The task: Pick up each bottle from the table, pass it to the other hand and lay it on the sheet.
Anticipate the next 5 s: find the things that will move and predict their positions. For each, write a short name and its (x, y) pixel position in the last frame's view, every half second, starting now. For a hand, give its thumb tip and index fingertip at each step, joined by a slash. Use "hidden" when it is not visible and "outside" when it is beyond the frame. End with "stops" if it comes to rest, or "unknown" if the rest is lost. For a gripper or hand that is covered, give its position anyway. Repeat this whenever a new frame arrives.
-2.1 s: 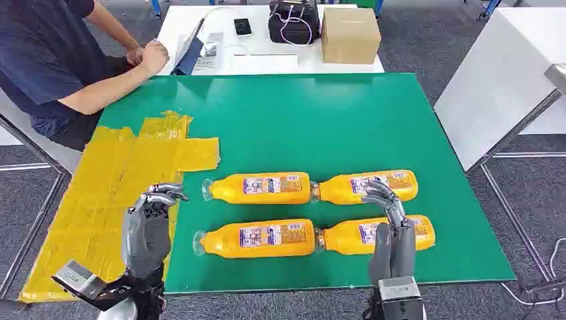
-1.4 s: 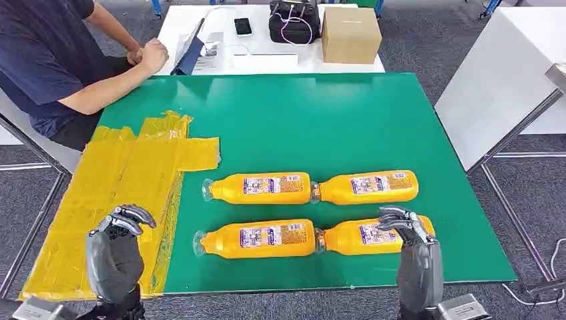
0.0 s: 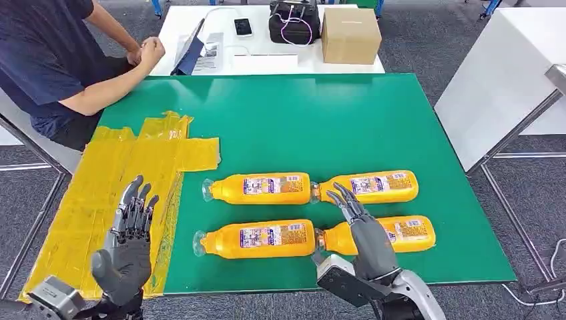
orange juice bottle: (256, 239) (256, 239) (256, 239) (256, 239) (256, 239) (256, 237) (258, 241) (257, 250) (260, 246) (262, 245) (257, 244)
left robot hand: (99, 252)/(141, 177) (109, 249)/(153, 175) (114, 246)/(159, 173) (118, 243)/(163, 171) (123, 236)/(166, 168) (120, 231)/(159, 165) (103, 233)/(117, 175) (102, 239)/(86, 190) (142, 244)/(120, 189) (151, 249)/(132, 191) (118, 254)/(128, 195)
right robot hand: (314, 255)/(327, 192) (303, 256)/(301, 199) (294, 259)/(284, 208) (285, 263)/(268, 217) (285, 261)/(263, 226) (284, 257)/(263, 224) (285, 251)/(279, 217) (295, 246)/(300, 207) (304, 241)/(311, 199) (299, 249)/(316, 195) (301, 266)/(323, 194)
human hand on the left: (150, 39)/(159, 39) (163, 35)/(172, 34) (164, 33)/(173, 31) (162, 31)/(170, 28) (156, 30)/(161, 27) (152, 31)/(158, 28) (152, 32)/(158, 29) (155, 49)/(160, 49) (164, 98)/(170, 105) (196, 168)/(192, 189) (201, 208)/(192, 236)

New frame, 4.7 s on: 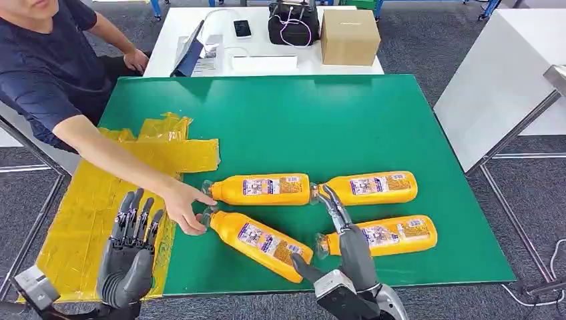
left robot hand: (146, 251)/(131, 193) (99, 256)/(126, 197) (87, 254)/(126, 195) (77, 252)/(126, 194) (78, 252)/(126, 194) (79, 252)/(128, 194) (81, 251)/(131, 192) (84, 248)/(135, 189) (84, 245)/(135, 187) (93, 240)/(145, 185) (99, 234)/(152, 181)
right robot hand: (294, 256)/(317, 194) (306, 272)/(326, 194) (302, 272)/(330, 196) (299, 271)/(333, 197) (303, 275)/(334, 199) (304, 277)/(334, 200) (301, 273)/(327, 199) (296, 269)/(315, 198) (294, 266)/(313, 196) (278, 257)/(279, 209) (266, 257)/(257, 206)
human hand on the left: (215, 202)/(204, 230) (191, 211)/(183, 240) (153, 101)/(155, 119) (129, 24)/(137, 32) (138, 53)/(146, 57) (137, 57)/(146, 61) (135, 53)/(146, 59) (133, 48)/(146, 55) (138, 51)/(149, 56) (133, 49)/(147, 56) (138, 51)/(148, 56)

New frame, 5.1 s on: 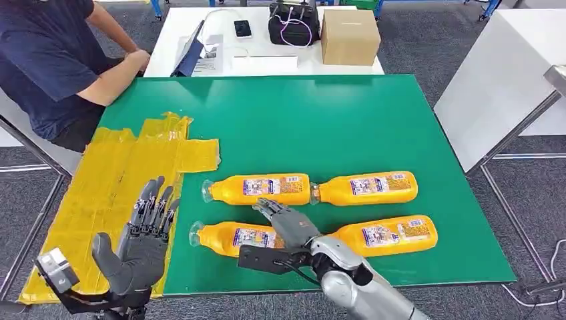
orange juice bottle: (253, 244) (249, 251) (249, 251) (256, 243) (290, 209) (276, 220) (262, 232) (250, 239) (243, 240) (237, 249) (234, 256)
orange juice bottle: (380, 236) (380, 236) (380, 236) (382, 236) (393, 239) stops
left robot hand: (101, 233)/(153, 180) (104, 227)/(155, 176) (101, 223)/(149, 172) (94, 223)/(134, 173) (76, 240)/(89, 192) (112, 253)/(110, 195) (147, 266)/(131, 197) (173, 274)/(149, 198) (178, 266)/(166, 192) (184, 261)/(173, 187) (202, 271)/(196, 188)
right robot hand: (264, 256)/(253, 206) (259, 270)/(244, 228) (260, 270)/(245, 232) (265, 263)/(257, 226) (282, 243)/(310, 200) (275, 255)/(293, 207) (267, 268)/(277, 215) (261, 275)/(264, 218) (256, 275)/(256, 217) (249, 286)/(249, 226) (245, 297)/(250, 238)

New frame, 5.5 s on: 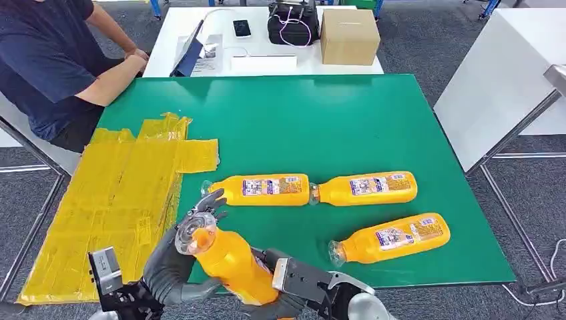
orange juice bottle: (231, 263) (228, 270) (228, 273) (229, 274) (197, 261) (143, 239) (88, 217) (114, 217) (140, 217) (162, 217) (164, 218)
left robot hand: (219, 281)/(219, 190) (221, 285)/(225, 194) (223, 268)/(233, 225) (224, 266)/(222, 231) (202, 260)/(196, 225) (164, 252)/(160, 212) (126, 243)/(124, 198) (148, 244)/(154, 203) (171, 245)/(183, 208) (191, 246)/(208, 213) (198, 246)/(215, 208)
right robot hand: (242, 309)/(251, 249) (243, 313)/(248, 254) (245, 315)/(247, 258) (243, 314)/(247, 257) (267, 299)/(268, 244) (308, 275)/(303, 221) (348, 250)/(339, 198) (350, 231)/(343, 183) (352, 212)/(348, 168) (346, 194)/(345, 152) (316, 184)/(322, 139)

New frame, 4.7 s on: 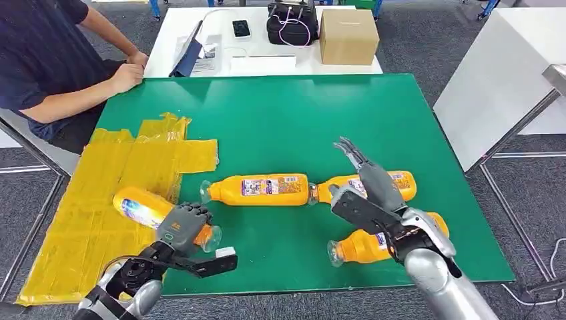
orange juice bottle: (164, 218) (164, 218) (157, 232) (124, 229) (92, 226) (77, 140) (129, 82) (161, 61) (169, 60) (176, 60) (180, 59)
orange juice bottle: (259, 189) (259, 189) (259, 189) (259, 189) (259, 189) (259, 189) (259, 189) (259, 177) (258, 157) (258, 136) (240, 153)
left robot hand: (195, 248)/(211, 215) (200, 245)/(217, 203) (203, 225)/(202, 181) (159, 207)/(174, 157) (115, 190)/(146, 133) (111, 195)/(148, 131) (109, 197)/(149, 129) (108, 203)/(139, 135) (107, 211)/(123, 145) (106, 219)/(107, 156) (114, 227)/(107, 161)
right robot hand: (333, 188)/(334, 144) (305, 180)/(313, 135) (311, 187)/(317, 150) (299, 190)/(298, 152) (287, 192)/(280, 153) (278, 196)/(268, 157) (276, 206)/(268, 169) (276, 204)/(272, 165) (275, 193)/(277, 149) (275, 183)/(283, 133) (265, 198)/(268, 145)
human hand on the left: (134, 65)/(143, 70) (131, 63)/(140, 67) (119, 113)/(126, 121) (96, 151)/(89, 166) (73, 189)/(51, 210) (61, 122)/(65, 143) (123, 94)/(136, 107) (152, 80)/(166, 89) (145, 70)/(157, 77) (138, 59)/(148, 66) (135, 54)/(145, 60)

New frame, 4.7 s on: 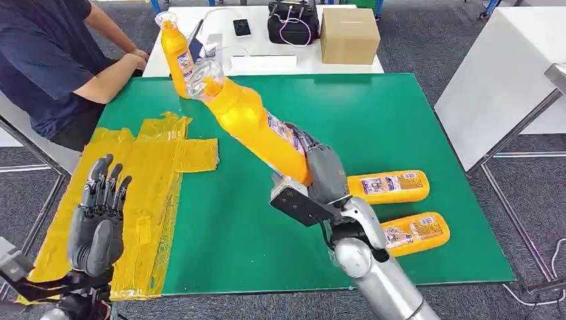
orange juice bottle: (257, 128) (228, 169) (199, 210) (182, 235) (184, 236) (185, 238) (165, 234) (118, 226) (94, 232) (131, 241) (152, 248)
left robot hand: (106, 222)/(101, 160) (119, 230)/(112, 162) (131, 238)/(123, 163) (139, 241)/(131, 175) (140, 236)/(132, 199) (142, 233)/(131, 212) (138, 228)/(122, 212) (129, 230)/(109, 213) (139, 258)/(145, 220) (179, 268)/(187, 234) (192, 279)/(204, 240)
right robot hand: (275, 179)/(285, 126) (258, 210)/(257, 158) (242, 242)/(230, 190) (231, 261)/(213, 209) (231, 262)/(212, 211) (236, 264)/(218, 209) (264, 256)/(259, 192) (317, 235)/(331, 168) (365, 226)/(381, 159) (370, 210)/(387, 150) (370, 205)/(387, 147)

